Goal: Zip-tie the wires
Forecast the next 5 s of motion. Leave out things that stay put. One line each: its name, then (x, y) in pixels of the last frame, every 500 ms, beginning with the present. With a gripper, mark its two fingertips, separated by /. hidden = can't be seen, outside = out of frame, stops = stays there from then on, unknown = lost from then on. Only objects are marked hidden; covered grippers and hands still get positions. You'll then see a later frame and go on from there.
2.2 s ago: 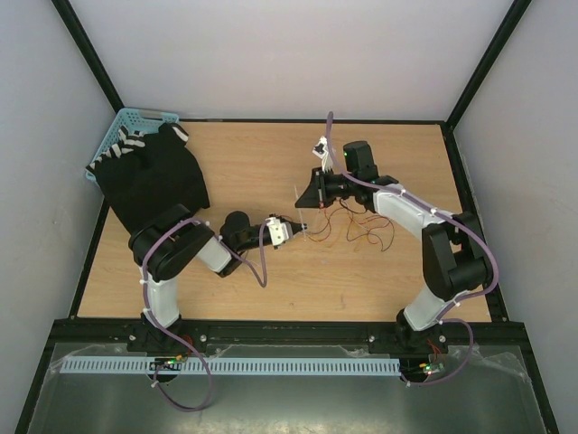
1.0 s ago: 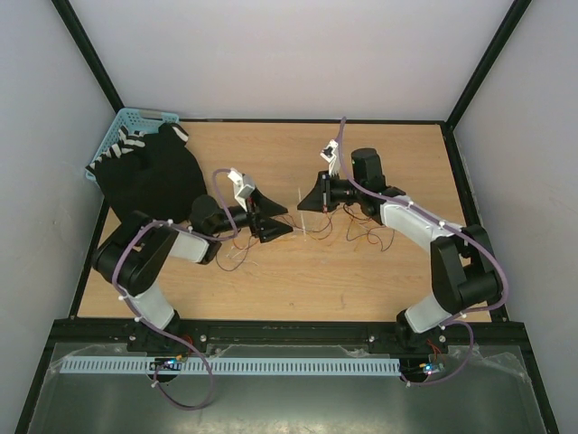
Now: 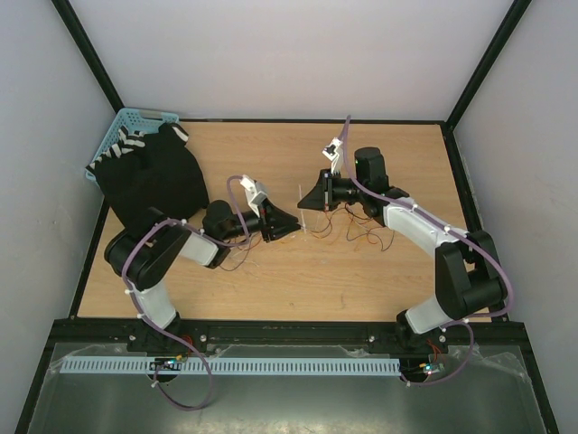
white zip tie: (303, 217) (303, 216) (303, 215) (302, 208) (301, 197) (300, 190) (301, 185) (293, 186) (291, 160) (290, 152) (289, 157)
bundle of coloured wires: (321, 232) (321, 232) (321, 231) (322, 231) (322, 229) (322, 228) (322, 228) (320, 229) (308, 223) (304, 221) (301, 224)
robot's left gripper: (297, 218)/(300, 224) (303, 213)/(305, 219) (308, 220)/(308, 222) (308, 217)/(308, 218) (307, 216)/(307, 217) (305, 215)/(306, 216) (305, 215)/(305, 216) (299, 220)/(300, 220) (299, 191)/(300, 191) (297, 188)/(298, 188) (295, 192)/(296, 193)
robot's right gripper: (299, 205)/(299, 205) (299, 205)/(299, 205) (299, 205)/(299, 205) (298, 201)/(298, 201) (297, 190)/(297, 190) (297, 180)/(297, 180) (298, 172)/(298, 172) (323, 162)/(334, 156) (339, 202)/(358, 192) (332, 213)/(347, 201) (323, 224)/(335, 207)

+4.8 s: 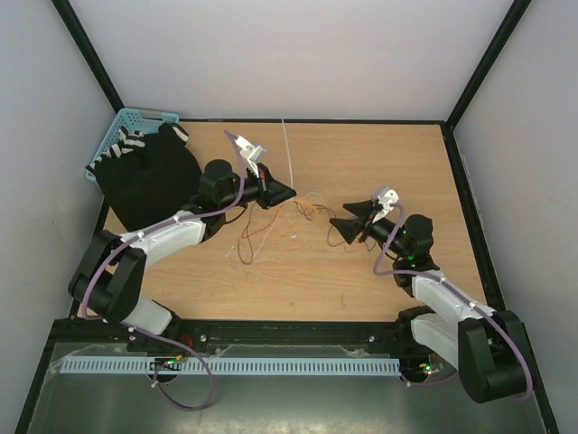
white zip tie: (289, 157) (289, 157) (288, 157) (285, 158) (284, 158) (284, 158) (284, 157) (278, 153) (274, 150) (272, 145) (270, 141)
bundle of coloured wires: (302, 224) (301, 224) (299, 224) (296, 225) (293, 224) (293, 223) (292, 222) (289, 222) (288, 221) (291, 217) (294, 213)
robot's left gripper: (295, 191)/(295, 192) (296, 194)/(296, 194) (293, 192)/(294, 192) (290, 193)/(291, 193) (289, 194)/(290, 194) (290, 194)/(290, 194) (290, 195)/(291, 195) (285, 192)/(286, 192) (281, 184)/(282, 185) (279, 176)/(280, 176) (278, 174)/(278, 174)
robot's right gripper: (330, 219)/(342, 205) (311, 222)/(323, 200) (308, 217)/(321, 195) (300, 241)/(305, 222) (288, 240)/(294, 222) (288, 226)/(297, 208) (286, 222)/(292, 210) (290, 219)/(290, 219) (308, 222)/(308, 222) (330, 215)/(330, 215) (348, 210)/(348, 210)

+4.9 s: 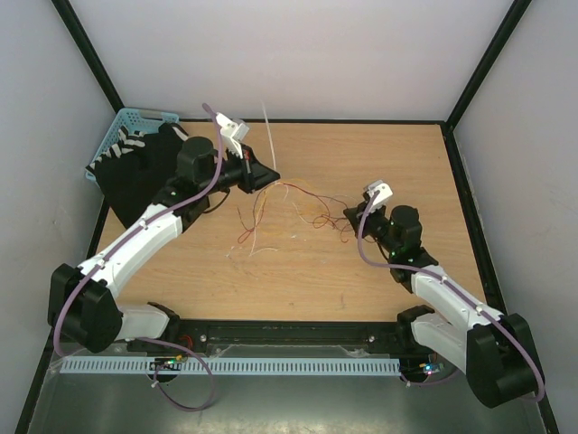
white zip tie: (270, 141) (269, 141) (269, 141) (270, 140) (278, 142) (281, 142) (287, 144) (285, 143) (275, 139) (271, 137) (271, 137)
robot's left gripper: (278, 173)/(278, 174) (277, 174)/(278, 174) (277, 174)/(277, 174) (278, 172)/(278, 173) (285, 177)/(285, 178) (288, 178)/(289, 178) (294, 180)/(295, 181) (289, 176)/(290, 177) (282, 172)/(283, 172) stops
robot's right gripper: (345, 210)/(345, 210) (359, 211)/(359, 211) (359, 213)/(360, 213) (325, 221)/(335, 209) (285, 233)/(290, 219) (286, 210)/(295, 198) (283, 198)/(293, 187) (293, 203)/(293, 203) (304, 212)/(304, 212) (318, 217)/(318, 217) (313, 223)/(322, 213)

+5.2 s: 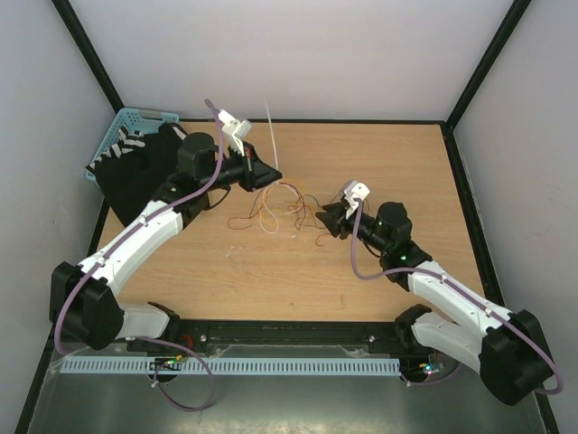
robot's right gripper: (316, 213)/(322, 207) (303, 217)/(309, 207) (299, 209)/(303, 202) (299, 205)/(299, 205) (303, 209)/(303, 209) (313, 218)/(313, 218) (322, 215)/(322, 215) (328, 214)/(328, 214) (313, 222)/(318, 214) (302, 225)/(306, 217) (292, 220)/(297, 211)

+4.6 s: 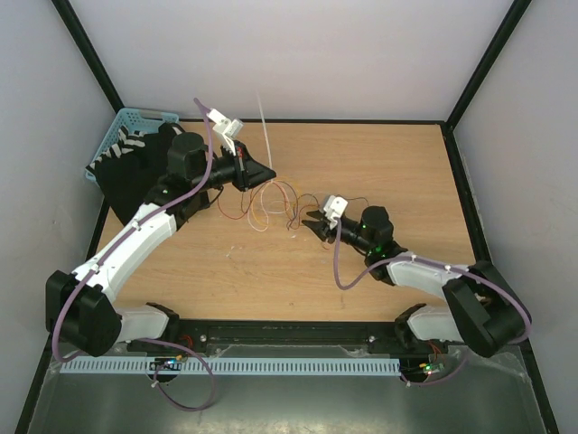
white zip tie: (266, 135) (266, 135) (264, 135) (262, 135) (259, 134) (258, 134) (261, 136) (273, 141) (281, 158) (278, 150) (278, 146)
bundle of coloured wires: (284, 205) (284, 205) (284, 205) (284, 204) (284, 206) (285, 208) (287, 210) (291, 215) (295, 217) stops
robot's left gripper: (274, 172)/(275, 172) (275, 173)/(275, 173) (275, 173)/(275, 173) (271, 170)/(271, 170) (269, 170)/(269, 170) (268, 169)/(268, 170) (269, 171)/(269, 171) (280, 182)/(280, 182) (285, 186)/(285, 187) stops
robot's right gripper: (301, 221)/(305, 214) (290, 220)/(294, 211) (283, 213)/(284, 211) (298, 217)/(298, 217) (316, 217)/(316, 217) (323, 215)/(323, 215) (309, 206)/(321, 194) (287, 165)/(296, 159) (279, 168)/(285, 161) (293, 168)/(301, 159) (277, 183)/(283, 174)

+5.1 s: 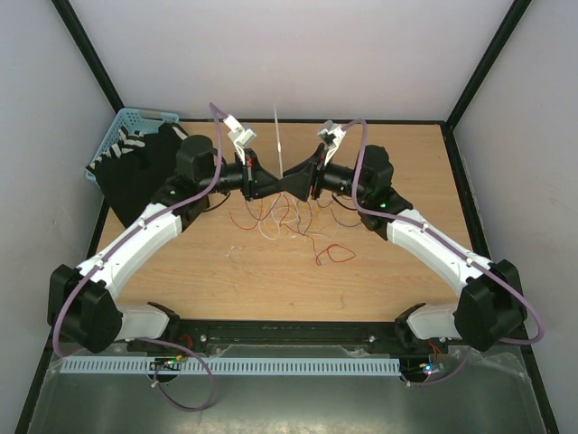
white zip tie: (278, 146) (278, 143) (280, 143) (274, 146) (278, 143) (286, 138) (295, 133) (310, 130) (325, 127) (338, 121) (342, 105)
bundle of coloured wires: (295, 218) (295, 216) (295, 216) (295, 216) (299, 215) (305, 214) (310, 213) (316, 211) (323, 209) (329, 206) (335, 196)
robot's left gripper: (286, 186)/(286, 186) (287, 184)/(287, 185) (287, 185)/(288, 185) (288, 185)/(288, 185) (292, 178)/(292, 178) (297, 182)/(297, 183) (301, 180)/(301, 181) (316, 174)/(316, 174) (343, 162)/(343, 162) stops
robot's right gripper: (276, 183)/(282, 174) (276, 176)/(282, 167) (279, 169)/(283, 164) (278, 167)/(278, 167) (289, 153)/(289, 153) (290, 153)/(290, 153) (295, 149)/(295, 149) (355, 147)/(383, 138) (342, 195)/(366, 185) (336, 182)/(359, 175) (337, 157)/(360, 153)

